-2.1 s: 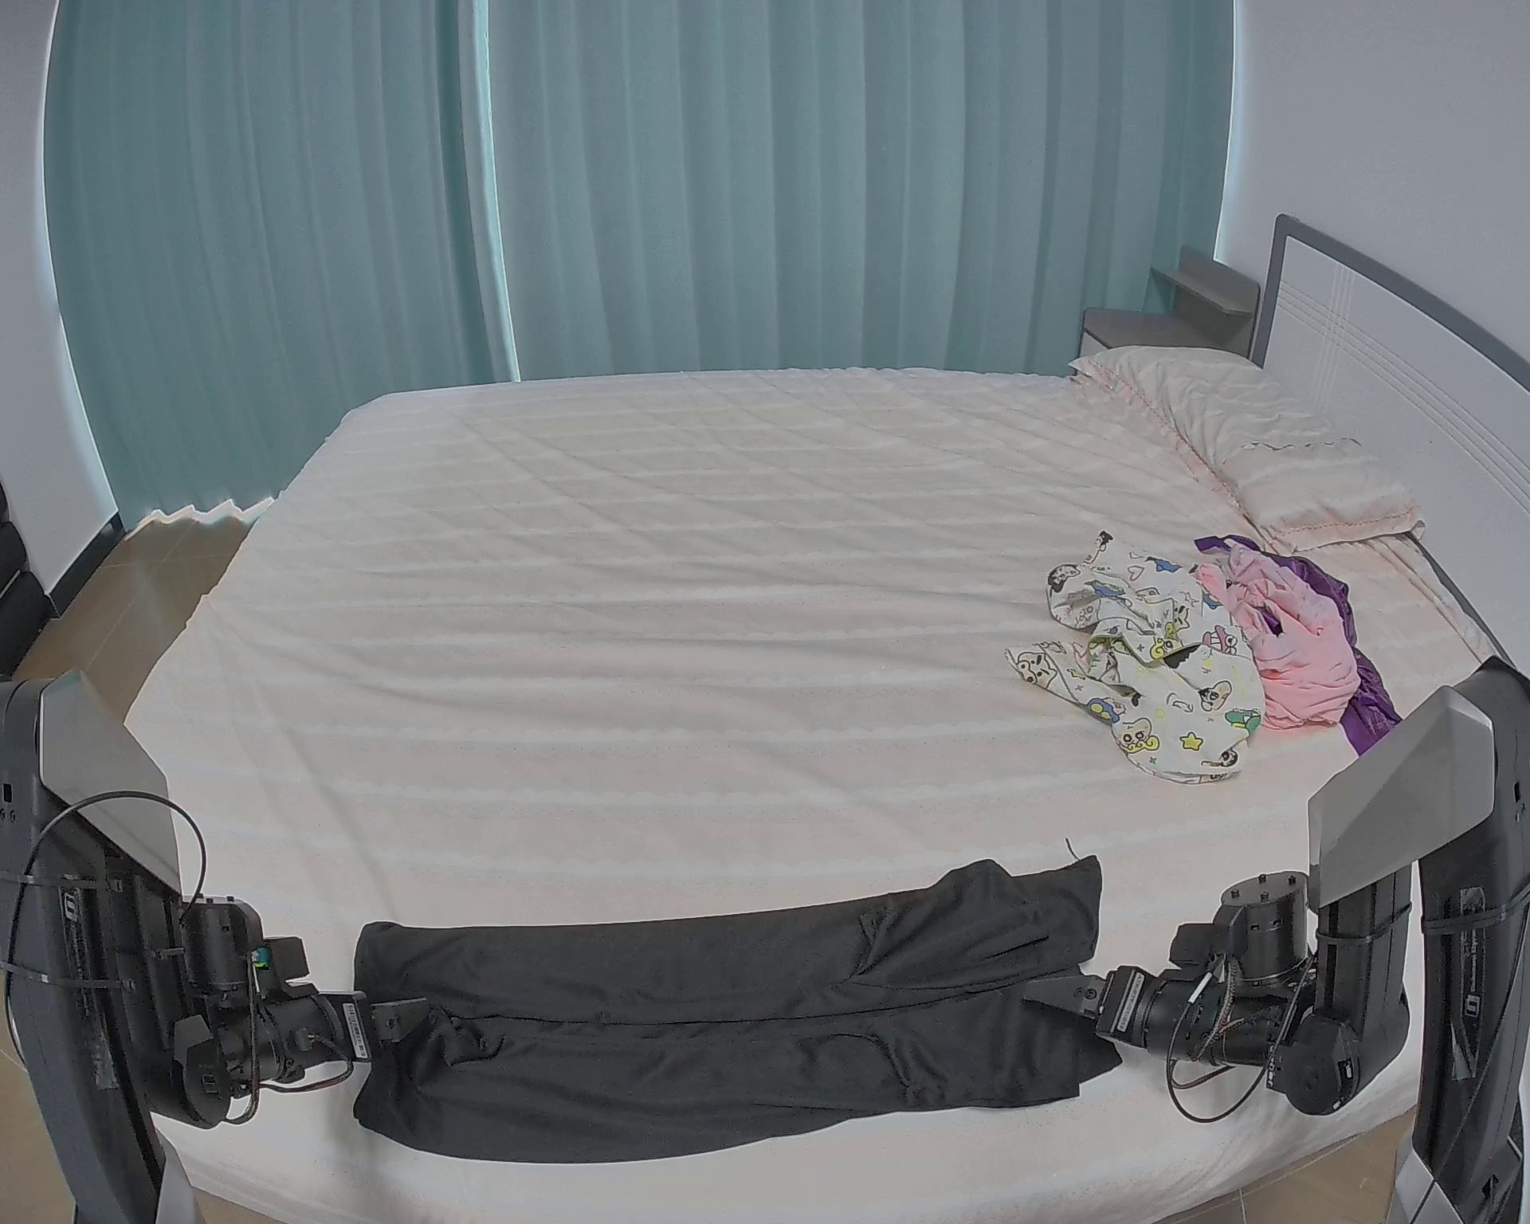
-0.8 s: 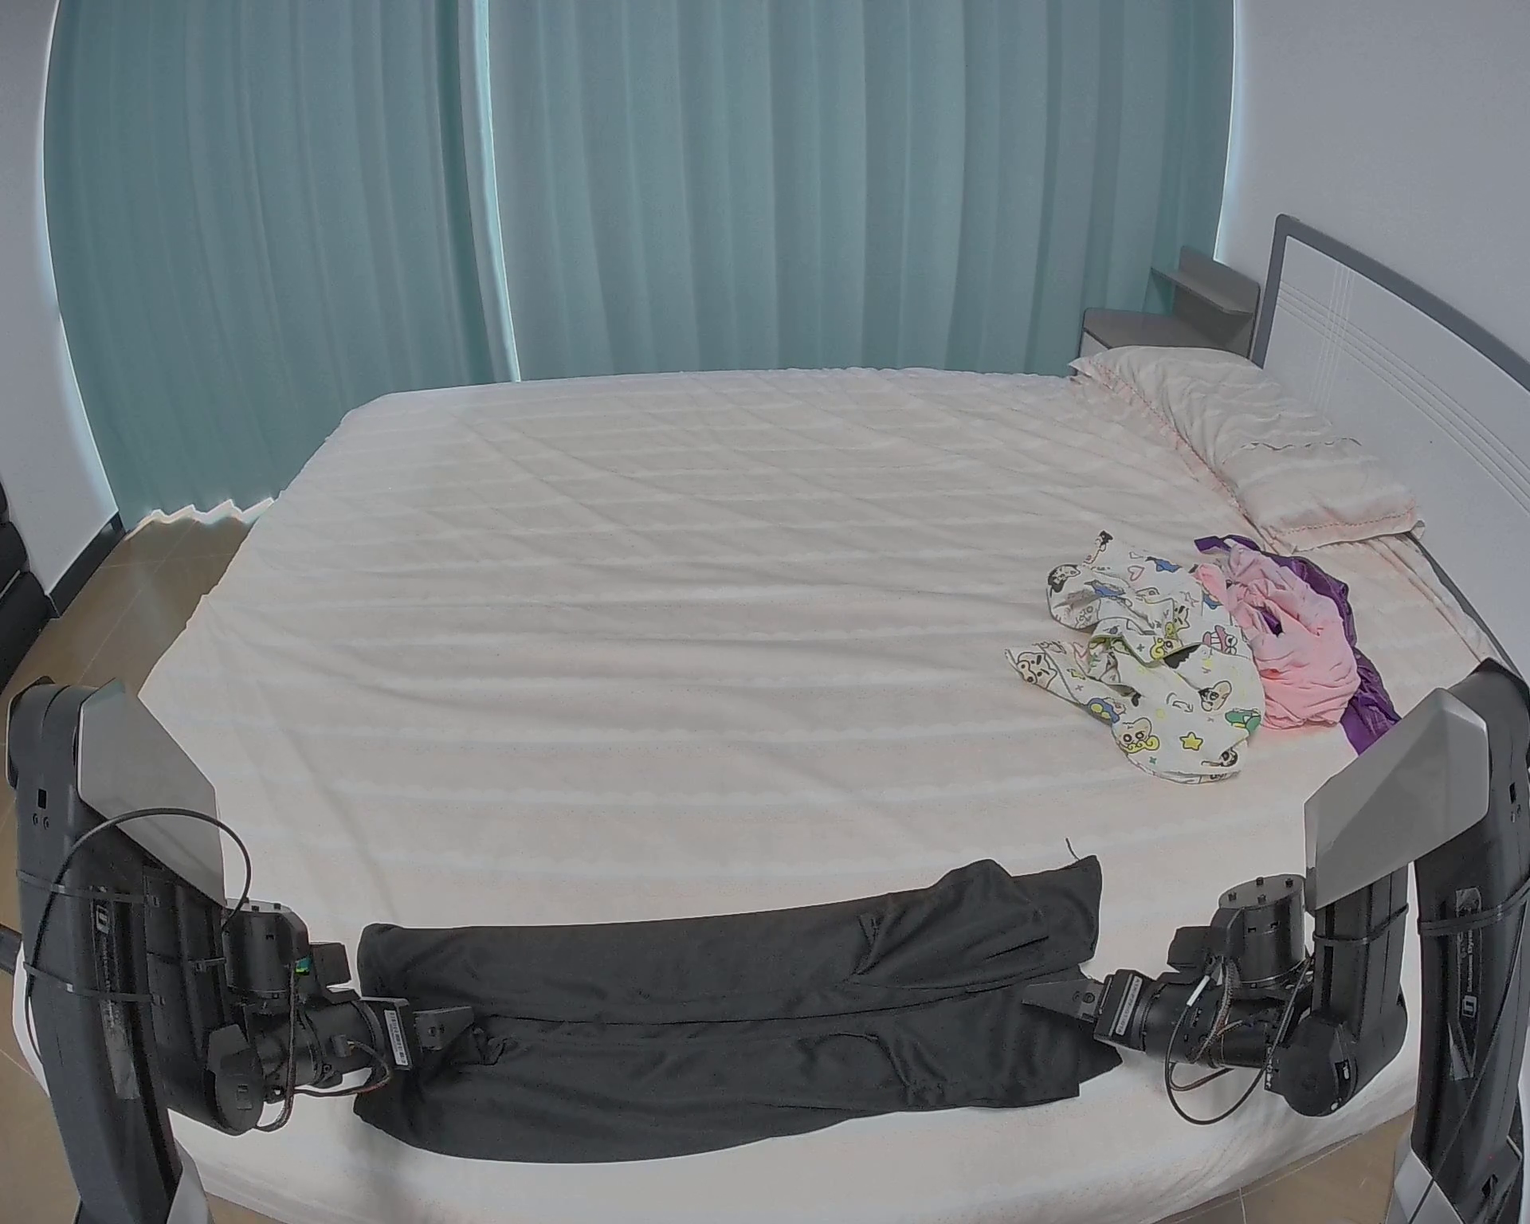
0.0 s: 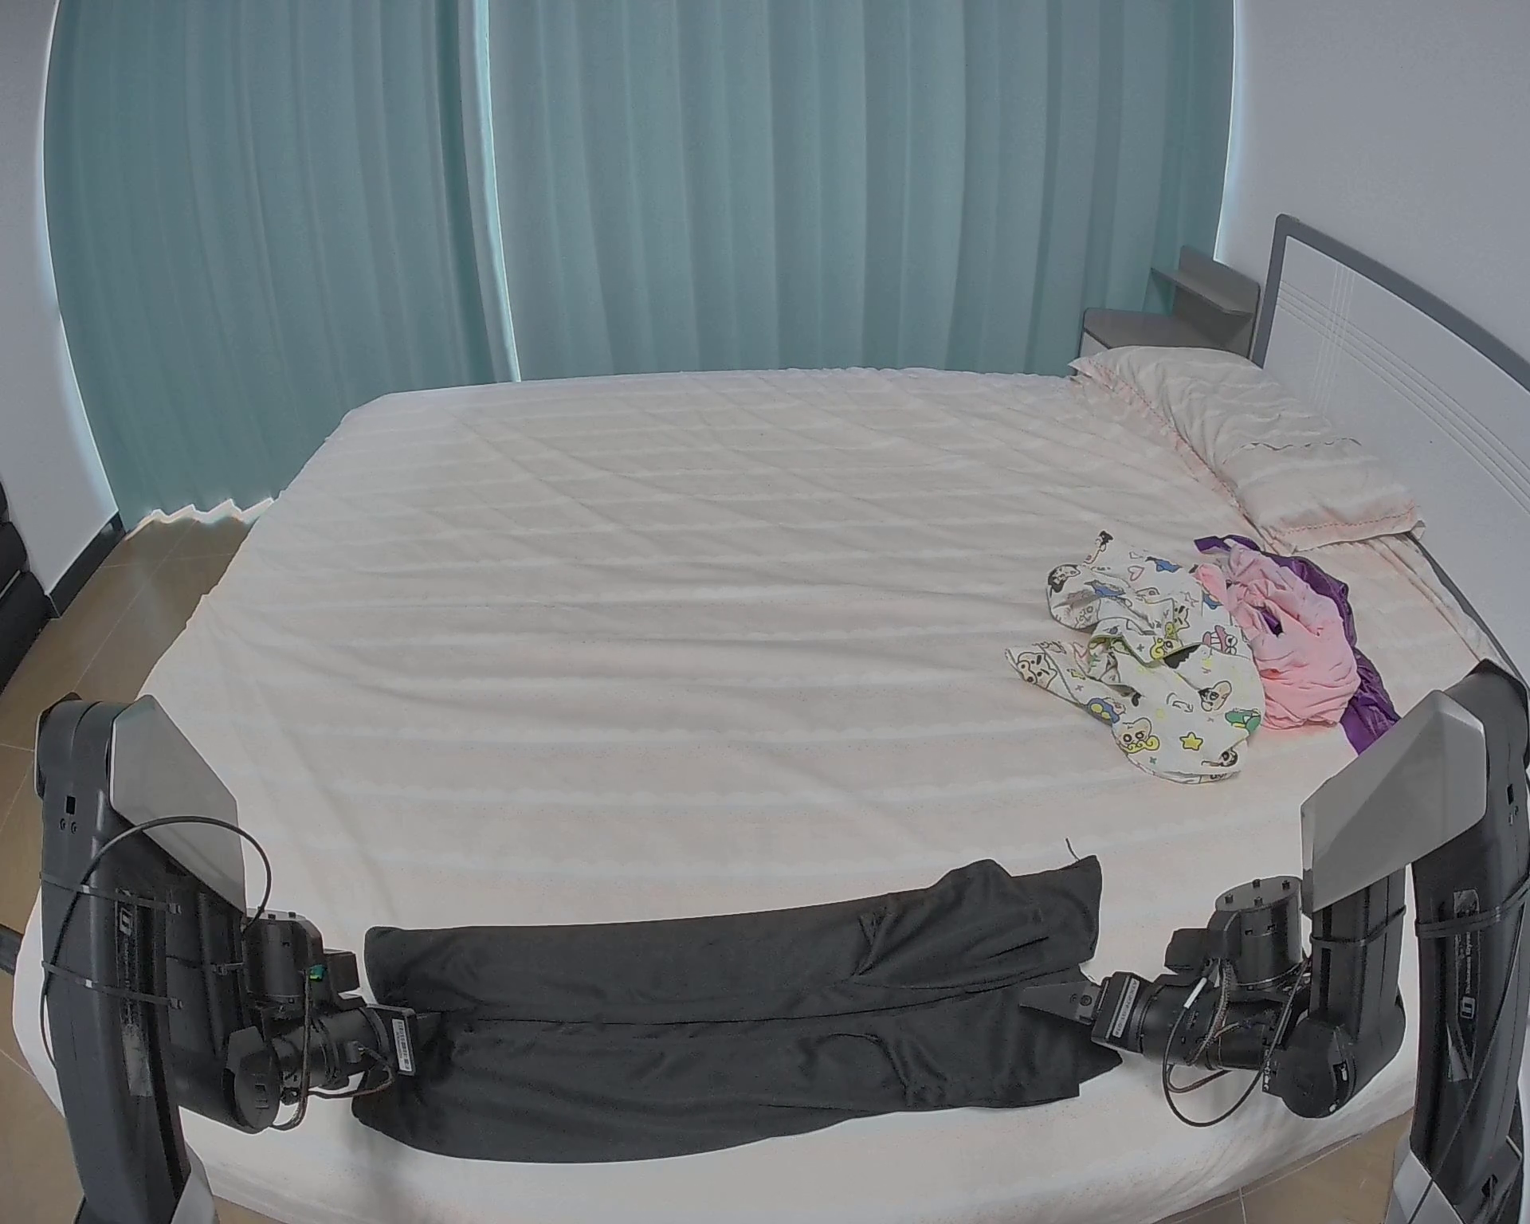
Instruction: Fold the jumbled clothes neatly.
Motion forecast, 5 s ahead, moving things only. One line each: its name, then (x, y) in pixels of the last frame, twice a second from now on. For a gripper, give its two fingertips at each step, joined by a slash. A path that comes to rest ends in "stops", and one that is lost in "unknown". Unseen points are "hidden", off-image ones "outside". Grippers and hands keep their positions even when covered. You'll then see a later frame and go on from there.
black trousers: (741, 1021) (715, 1017) (672, 1016) (628, 1018) (651, 1018) (690, 1017) (726, 1016) (747, 1016) (768, 1016) (784, 1017) (786, 1003)
robot's left gripper: (394, 1015)/(438, 1021) (360, 996)/(368, 996) (296, 971)/(303, 970) (229, 936)/(235, 933) (295, 924)/(304, 921) (476, 943)/(489, 941) (696, 913)/(711, 912) (790, 862)/(806, 861) (801, 859)/(877, 846) (741, 887)/(896, 847) (541, 1004)/(676, 949)

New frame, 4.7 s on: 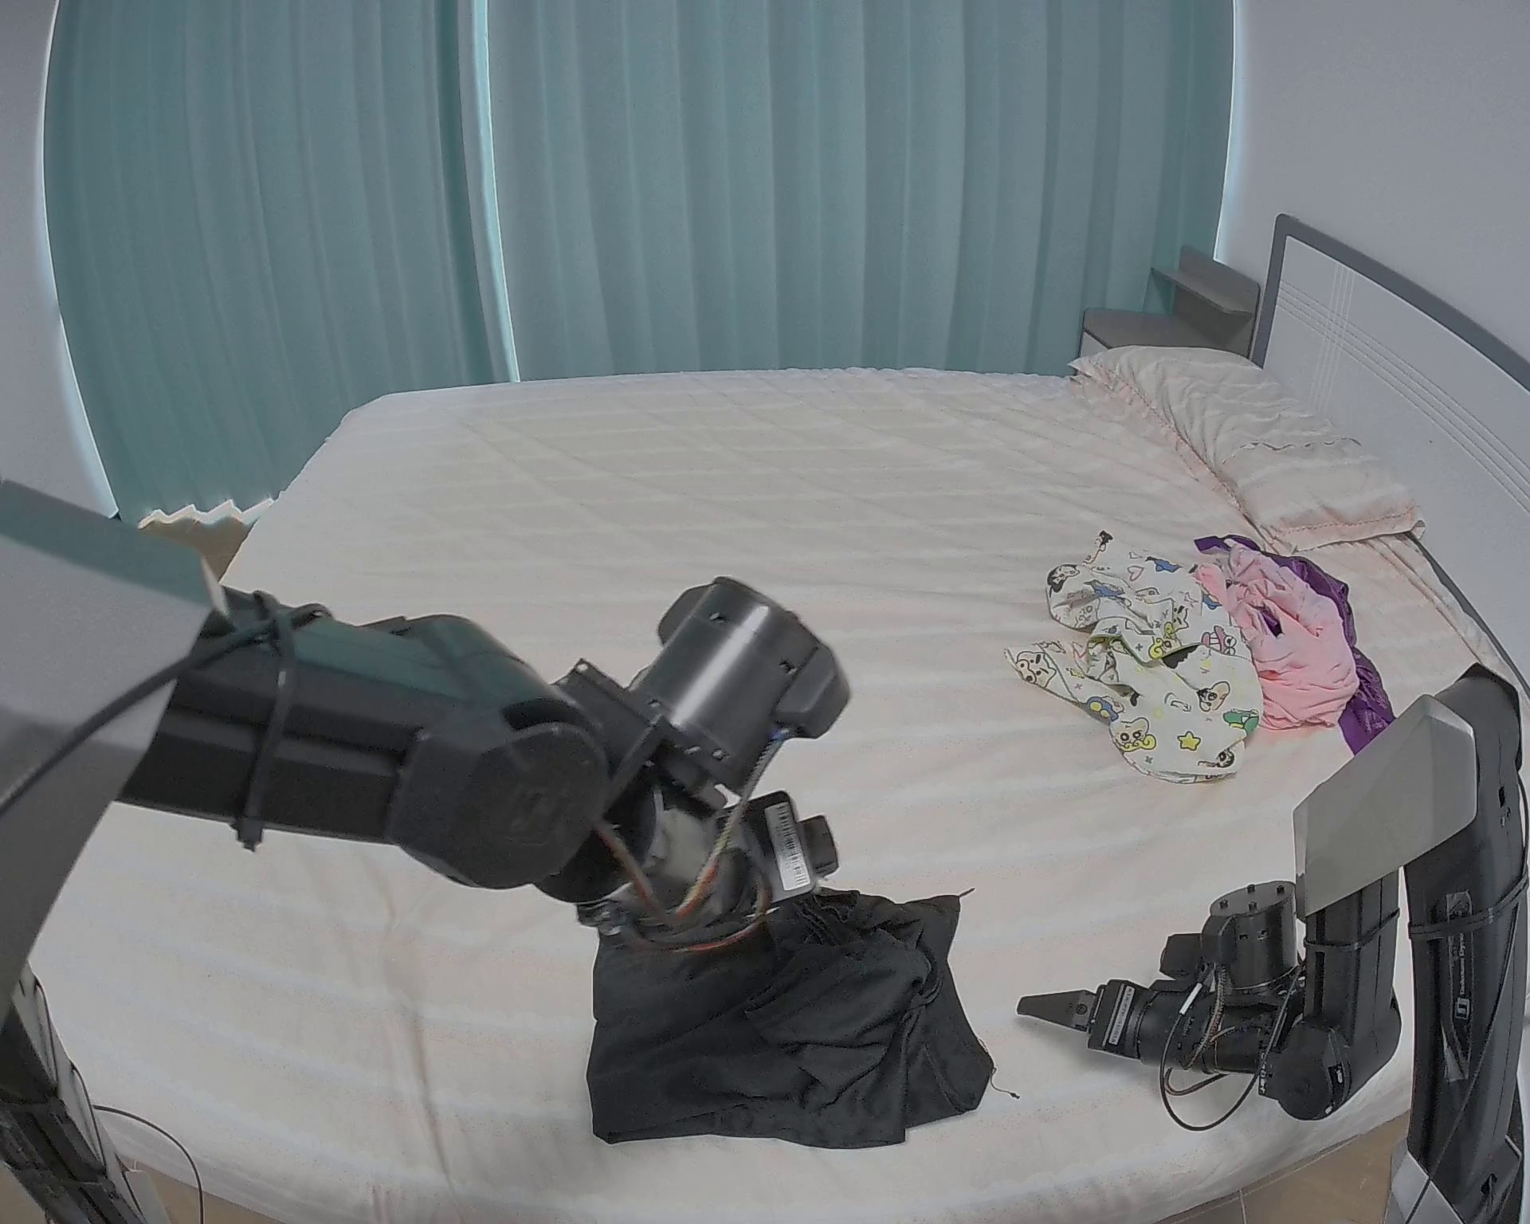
black trousers: (784, 1018) (787, 992) (784, 978) (827, 978) (880, 985) (896, 990) stops
robot's left gripper: (666, 911)/(818, 868) (490, 1058)/(610, 999) (471, 1088)/(568, 1019) (437, 1068)/(507, 980) (433, 1061)/(497, 974) (434, 1071)/(498, 987) stops
robot's right gripper: (1024, 1003)/(1094, 1026) (1025, 1005)/(1094, 1029) (1027, 1012)/(1097, 1035) (1037, 998)/(1109, 1023) (1011, 942)/(1104, 956) (885, 892)/(1005, 879) (834, 950)/(954, 923) (946, 966)/(952, 964) (1076, 973)/(1082, 972) (1120, 1015)/(1146, 1010) (1088, 957)/(1193, 954)

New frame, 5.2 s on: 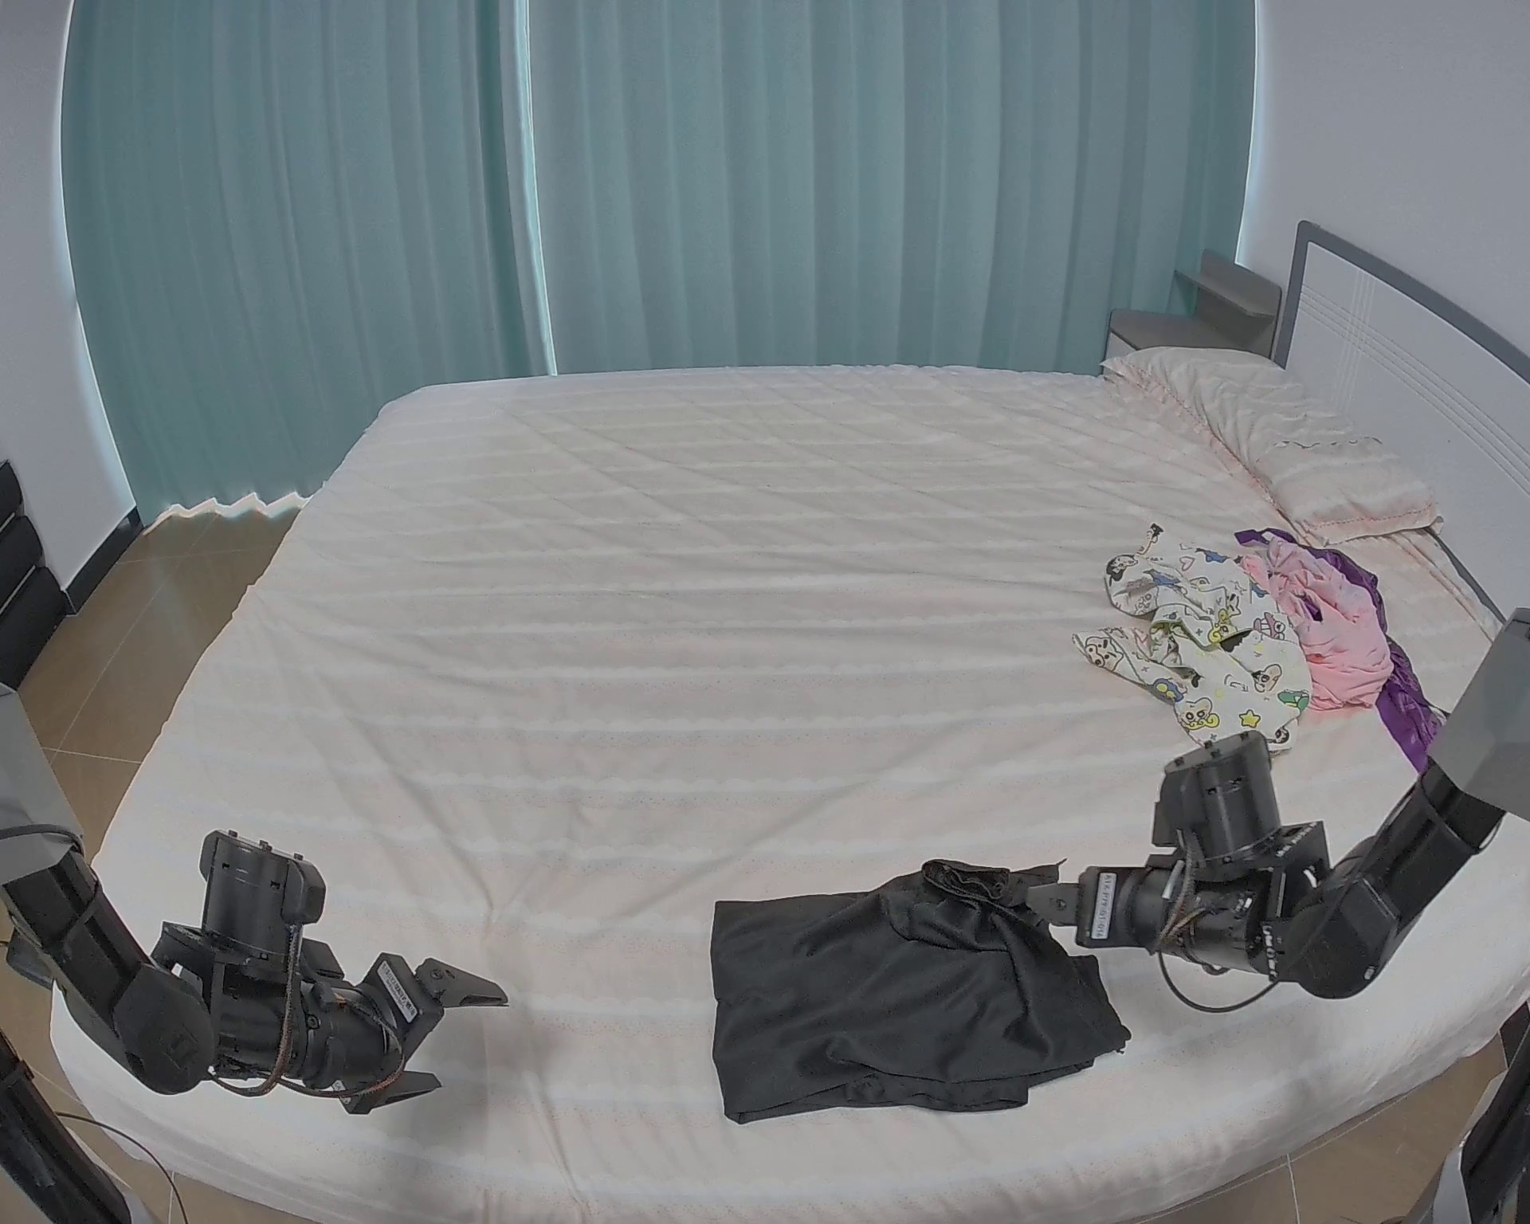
robot's right gripper: (1038, 893)/(1145, 894) (923, 911)/(1029, 865) (935, 935)/(1034, 883) (1020, 896)/(1122, 877) (1032, 887)/(1132, 889) (1029, 861)/(1118, 886) (1000, 846)/(1046, 865) (1048, 851)/(1053, 854) (1085, 876)/(1089, 879) (1054, 846)/(1132, 897) (1019, 810)/(1087, 859)

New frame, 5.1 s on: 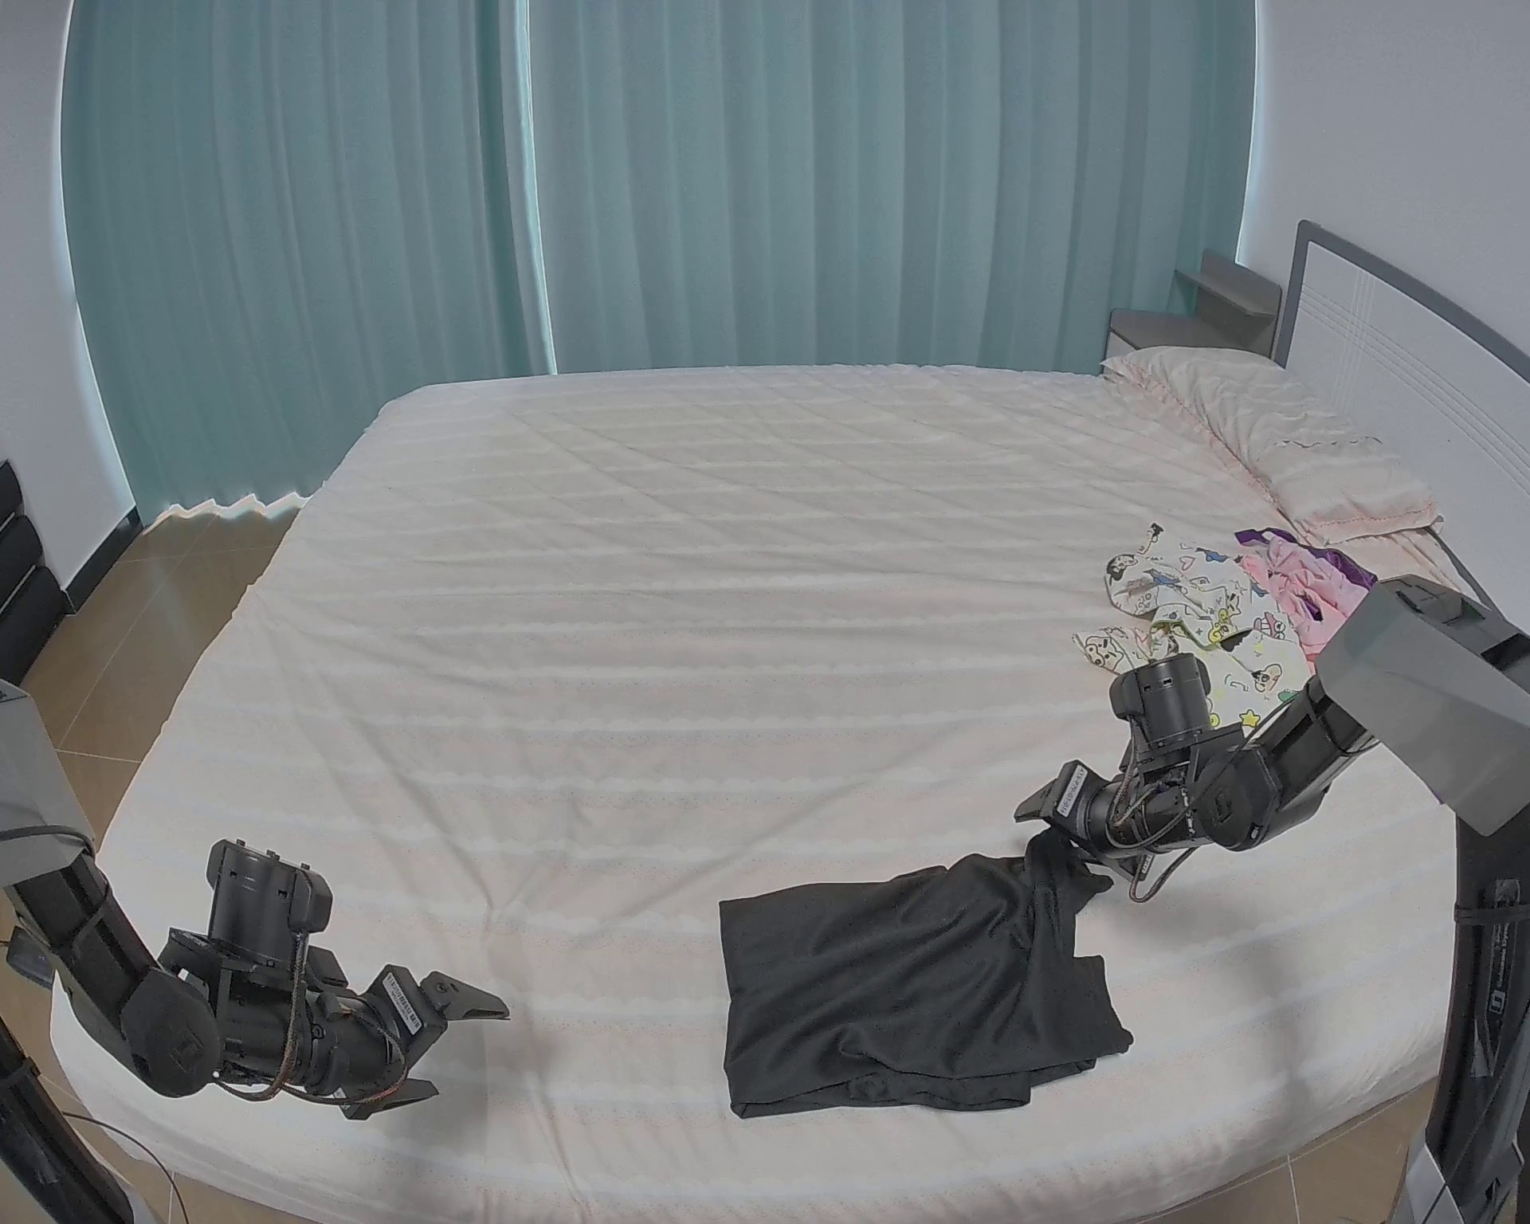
black trousers: (918, 983) (920, 981) (920, 980) (919, 964) (917, 947) (916, 943) (919, 945) (925, 947) stops
robot's right gripper: (1022, 814)/(1074, 851) (1072, 835)/(1076, 839) (1082, 825)/(1104, 847) (1054, 857)/(1127, 899) (1026, 925)/(1101, 951) (1056, 961)/(1063, 962) (1094, 978)/(1099, 978) (1114, 991)/(1122, 991) (1075, 900)/(1147, 925) (1063, 806)/(1121, 855) (1061, 818)/(1077, 832)

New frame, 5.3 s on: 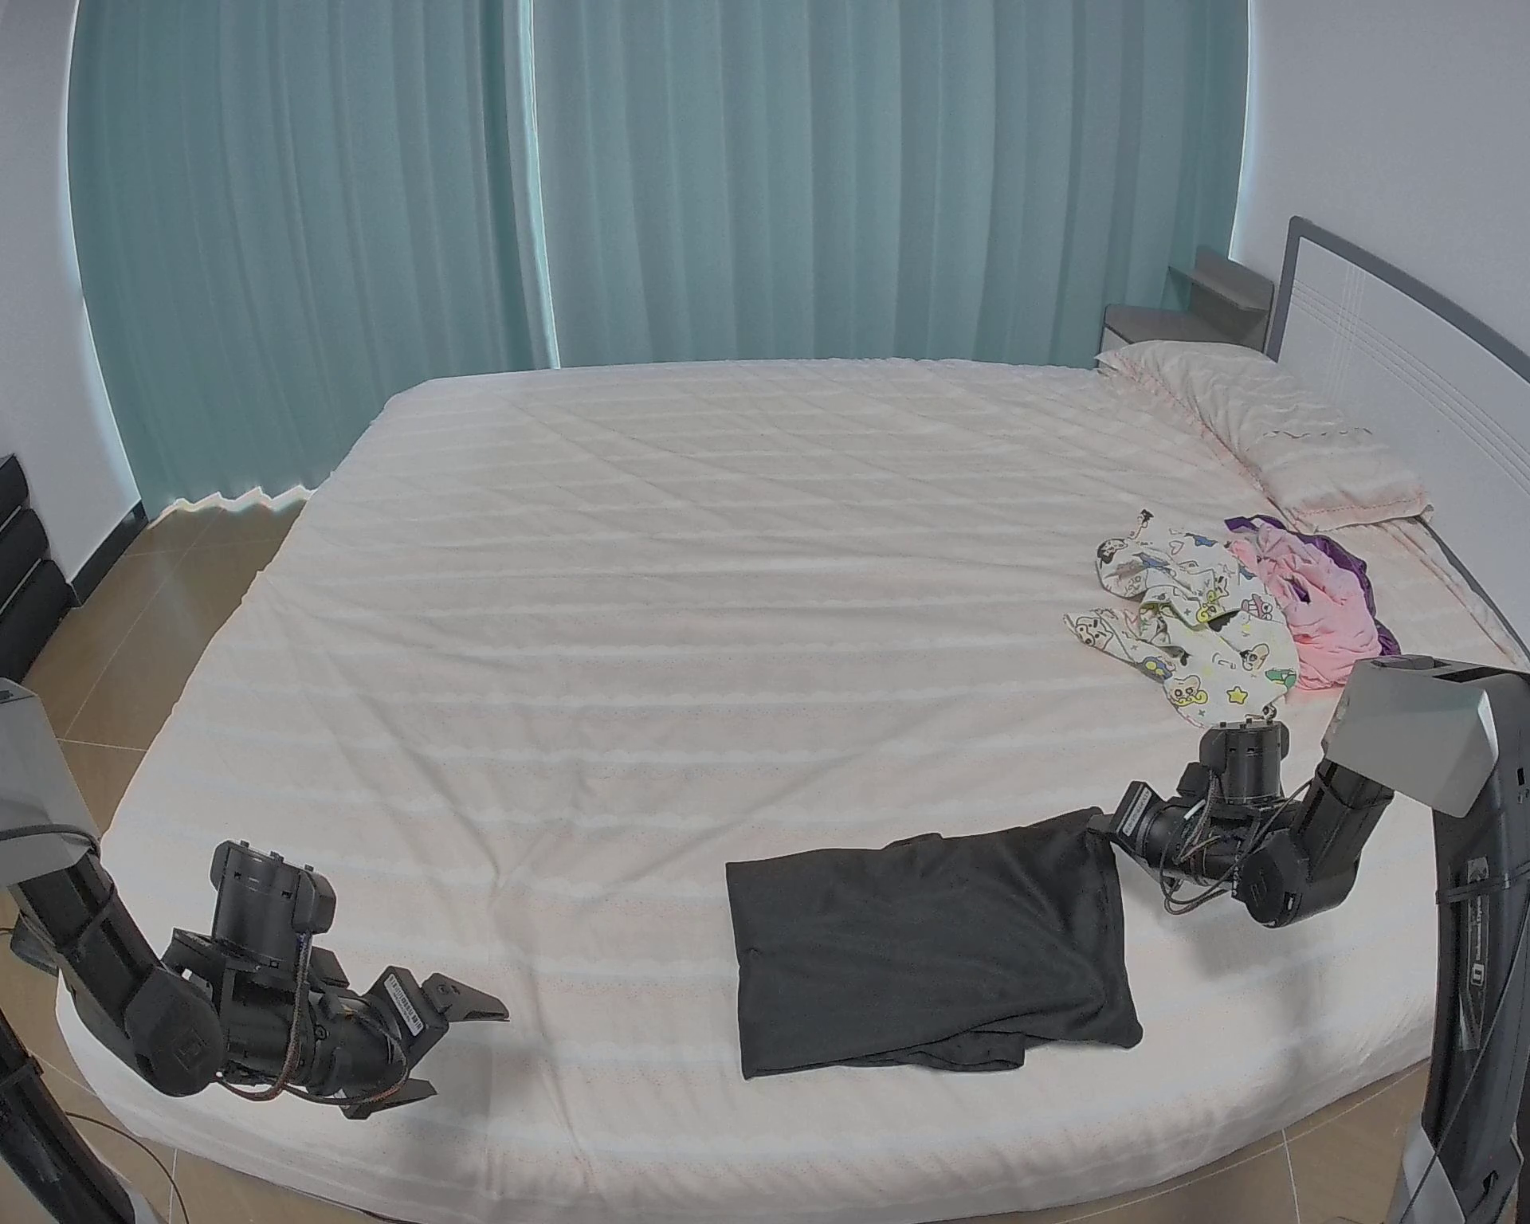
black trousers: (932, 947) (935, 944) (935, 944) (935, 944) (935, 944) (935, 947) (937, 949) (937, 949) (937, 949) (920, 950) (850, 957)
robot's right gripper: (1091, 822)/(1094, 825) (1117, 814)/(1120, 817) (1097, 802)/(1151, 848) (1085, 926)/(1143, 932) (1082, 1000)/(1139, 982) (1113, 1020)/(1116, 1018) (1130, 1023)/(1134, 1021) (1114, 1037)/(1153, 1013) (1124, 970)/(1181, 955) (1128, 929)/(1189, 921) (1111, 924)/(1170, 928)

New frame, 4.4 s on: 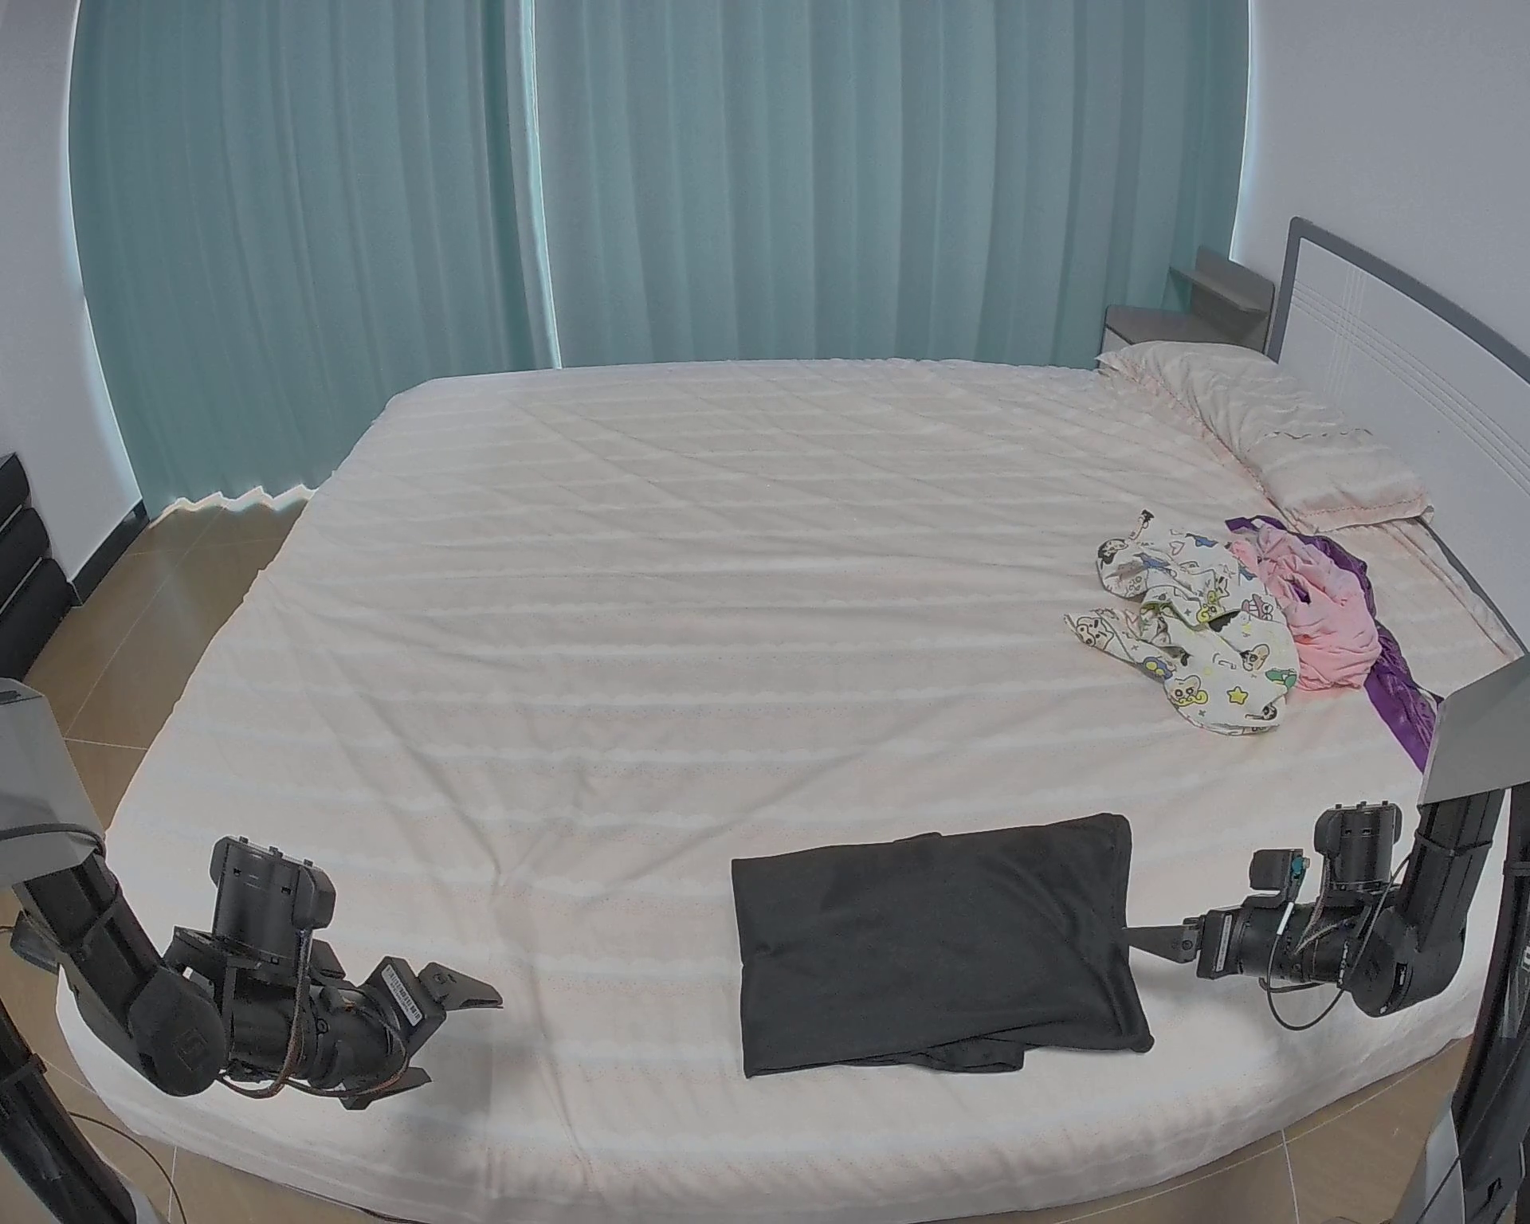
black trousers: (937, 949) (853, 954) (834, 971) (834, 971) (834, 971) (834, 971) (836, 972) (829, 974) (815, 975) (765, 973) (763, 963)
robot's left gripper: (429, 1076)/(499, 1001) (430, 1078)/(501, 1004) (466, 1041)/(555, 980) (581, 1005)/(688, 978) (614, 1007)/(719, 983) (642, 1000)/(746, 974) (693, 996)/(700, 994) (702, 974)/(709, 971) (703, 967)/(710, 964) (698, 941)/(705, 937) (773, 872)/(782, 868)
robot's right gripper: (1129, 929)/(1189, 921) (1120, 928)/(1181, 923) (1031, 938)/(1099, 945) (981, 958)/(1056, 958) (942, 955)/(1015, 961) (933, 950)/(1005, 955) (968, 957)/(974, 957) (978, 963)/(983, 964) (983, 960)/(988, 960) (970, 933)/(1038, 941) (1002, 880)/(1063, 906)

